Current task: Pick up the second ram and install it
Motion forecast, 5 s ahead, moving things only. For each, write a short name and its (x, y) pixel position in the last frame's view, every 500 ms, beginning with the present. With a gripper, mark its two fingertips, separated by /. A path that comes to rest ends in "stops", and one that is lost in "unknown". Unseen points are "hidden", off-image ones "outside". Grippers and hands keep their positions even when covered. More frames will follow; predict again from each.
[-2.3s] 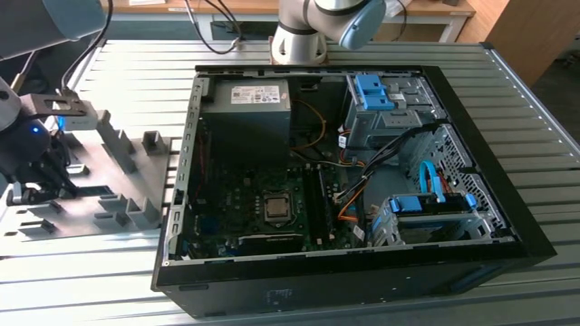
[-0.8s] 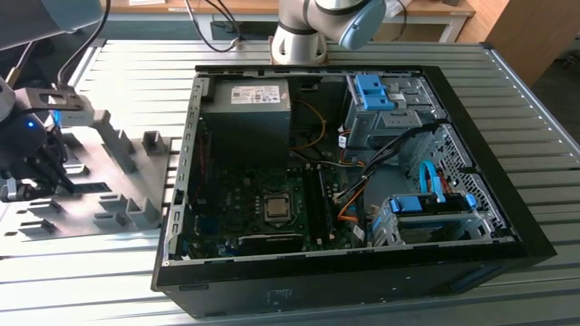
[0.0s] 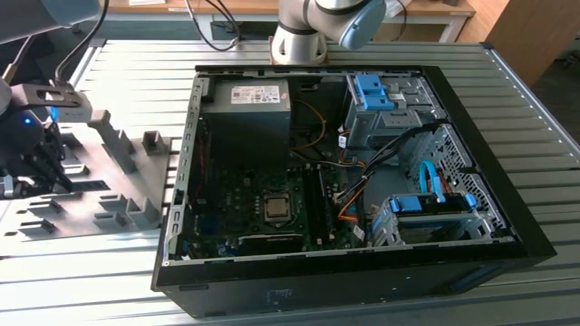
RAM stick: (65, 188) (64, 187) (62, 185) (61, 185) (59, 183) (58, 182) (55, 180) (52, 177) (50, 174) (47, 171) (44, 168)
gripper: (65, 194)/(64, 196) (63, 193)/(63, 195) (62, 192)/(61, 194) (61, 191)/(60, 193) (60, 190)/(59, 192) (58, 188)/(57, 190) (56, 186)/(55, 189) (54, 184)/(53, 187) (51, 182)/(50, 184) (47, 178)/(46, 181) (43, 174)/(42, 177)

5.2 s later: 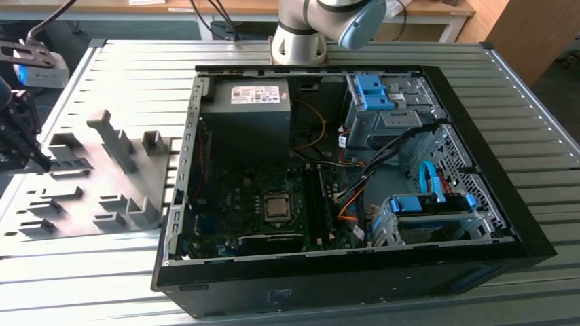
RAM stick: (43, 167) (38, 163) (33, 158) (28, 154) (23, 149) (19, 144) (14, 140) (9, 134) (4, 127) (2, 121) (1, 117)
gripper: (41, 172)/(40, 175) (37, 168)/(36, 171) (33, 164)/(31, 167) (28, 160)/(27, 163) (23, 156)/(22, 158) (18, 151)/(17, 154) (13, 146)/(11, 149) (6, 140)/(5, 143) outside outside outside

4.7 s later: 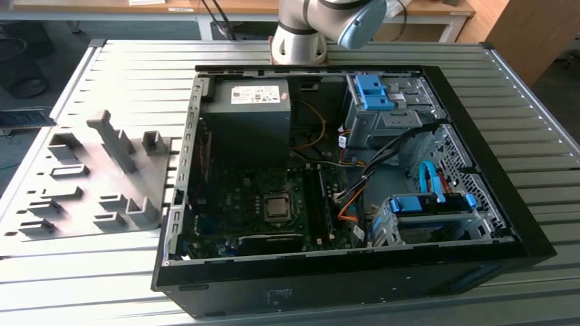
RAM stick: (1, 119) (1, 115) (0, 112) (0, 109) (0, 106) (9, 106) (19, 105) (32, 105) (50, 105) (68, 105) (80, 104)
gripper: outside outside outside outside outside outside (17, 113)/(15, 115) (38, 112)/(37, 115) (57, 111)/(56, 114) (73, 110)/(72, 113) (85, 110)/(84, 113)

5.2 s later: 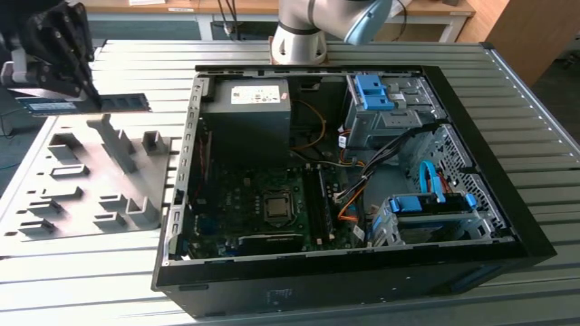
RAM stick: (85, 104) (99, 104) (114, 104) (129, 103) (144, 103) (159, 103) (176, 103) (191, 102) (203, 102) (215, 101) (226, 101)
gripper: (90, 110)/(89, 112) (105, 109)/(104, 112) (119, 109)/(118, 111) (133, 108)/(133, 111) (149, 107)/(148, 110) (164, 107)/(163, 109) (179, 106)/(178, 109) (193, 105)/(193, 108) (206, 105)/(206, 107) (219, 104)/(219, 107) (230, 104)/(230, 106)

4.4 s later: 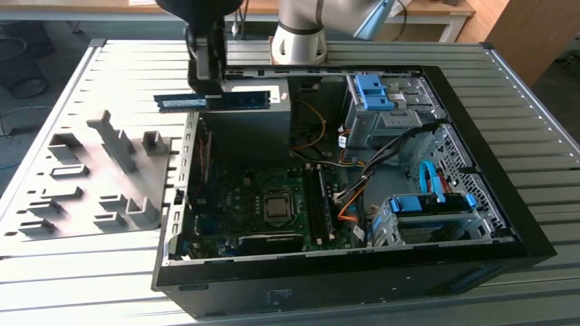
RAM stick: (213, 101) (224, 101) (234, 101) (245, 101) (256, 101) (270, 101) (285, 101) (293, 103) (295, 108) (296, 115) (303, 121)
gripper: (217, 104)/(217, 107) (228, 104)/(228, 106) (238, 104)/(239, 106) (248, 103)/(248, 106) (259, 103)/(259, 105) (272, 102)/(272, 105) (290, 102)/(290, 104) (296, 101)/(296, 104) (297, 109)/(298, 111) (299, 116)/(300, 119) (303, 122)/(304, 124)

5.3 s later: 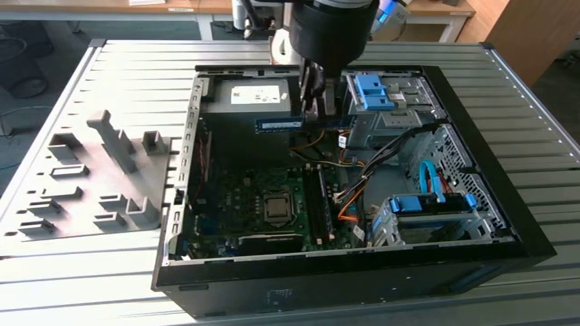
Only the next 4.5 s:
RAM stick: (306, 124) (306, 127) (306, 131) (306, 134) (306, 138) (306, 142) (306, 147) (306, 156) (305, 164) (304, 171)
gripper: (307, 124)/(308, 126) (310, 127)/(310, 130) (310, 131)/(310, 134) (310, 135)/(310, 137) (309, 137)/(310, 140) (310, 141)/(310, 143) (311, 150)/(311, 153) (312, 162)/(313, 165) (313, 169)/(313, 171) (312, 173)/(313, 175)

